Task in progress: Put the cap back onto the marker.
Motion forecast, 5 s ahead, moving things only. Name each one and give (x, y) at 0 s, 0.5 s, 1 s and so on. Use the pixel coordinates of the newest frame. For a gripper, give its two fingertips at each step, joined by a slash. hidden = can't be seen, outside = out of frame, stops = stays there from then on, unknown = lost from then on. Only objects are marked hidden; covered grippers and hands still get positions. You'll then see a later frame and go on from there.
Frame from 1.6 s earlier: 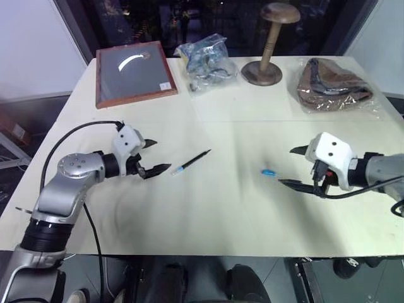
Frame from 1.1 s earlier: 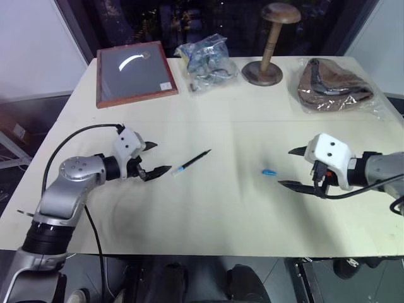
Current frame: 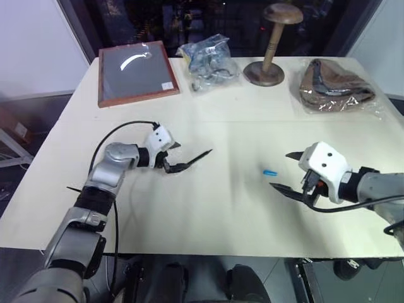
black marker: (191, 162) (192, 162) (192, 161) (188, 157) (187, 152) (185, 153) (183, 151) (185, 151) (194, 156) (202, 160) (203, 161)
blue marker cap: (270, 172) (270, 172) (270, 172) (270, 172) (270, 172) (270, 172) (270, 172) (267, 170) (254, 163) (244, 158) (241, 160)
left gripper: (181, 145)/(191, 164) (183, 149)/(194, 169) (184, 153)/(194, 171) (184, 155)/(188, 163) (183, 151)/(185, 155) (181, 153)/(183, 157) (179, 151)/(181, 155) (181, 151)/(183, 155) (189, 155)/(190, 160) (196, 159)/(196, 163) (197, 159)/(197, 163)
right gripper: (285, 155)/(269, 183) (284, 153)/(268, 181) (283, 152)/(266, 179) (283, 156)/(267, 180) (279, 158)/(264, 179) (273, 159)/(261, 178) (274, 161)/(264, 179) (266, 169)/(264, 174) (253, 161)/(252, 166) (242, 155)/(241, 161) (240, 158)/(239, 163)

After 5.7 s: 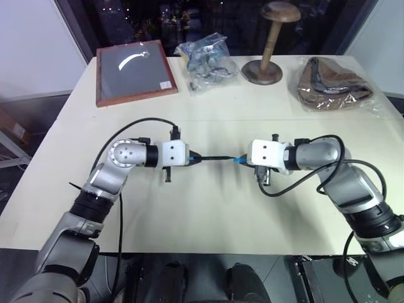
black marker: (209, 158) (208, 160) (208, 161) (209, 161) (210, 162) (211, 161) (210, 159) (207, 157) (206, 159) (199, 165) (188, 160)
blue marker cap: (241, 160) (241, 160) (241, 160) (239, 161) (237, 162) (234, 162) (233, 159) (230, 158) (230, 159) (223, 163) (210, 152)
left gripper: (202, 157)/(202, 161) (202, 158)/(202, 163) (201, 159)/(201, 163) (202, 159)/(202, 163) (203, 160)/(203, 163) (203, 159)/(203, 163) (203, 156)/(203, 161) (200, 156)/(200, 160) (199, 157)/(199, 162) (192, 163)/(192, 168) (182, 161)/(183, 165)
right gripper: (239, 157)/(239, 163) (240, 157)/(240, 163) (240, 158)/(239, 163) (238, 159)/(237, 164) (235, 160)/(234, 165) (233, 159)/(232, 165) (232, 156)/(231, 162) (230, 155)/(229, 161) (229, 156)/(228, 162) (227, 150)/(226, 169) (230, 142)/(226, 171)

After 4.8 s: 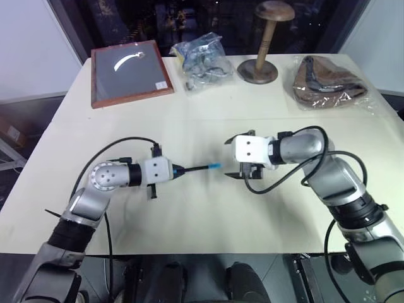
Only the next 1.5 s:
black marker: (192, 169) (178, 165) (163, 173) (159, 175)
blue marker cap: (215, 166) (195, 154) (174, 157) (167, 158)
left gripper: (185, 168)/(186, 172) (173, 168)/(175, 171) (159, 178)/(165, 180) (150, 182)/(168, 185)
right gripper: (224, 143)/(224, 174) (237, 151)/(229, 178) (247, 162)/(233, 187) (247, 163)/(233, 188)

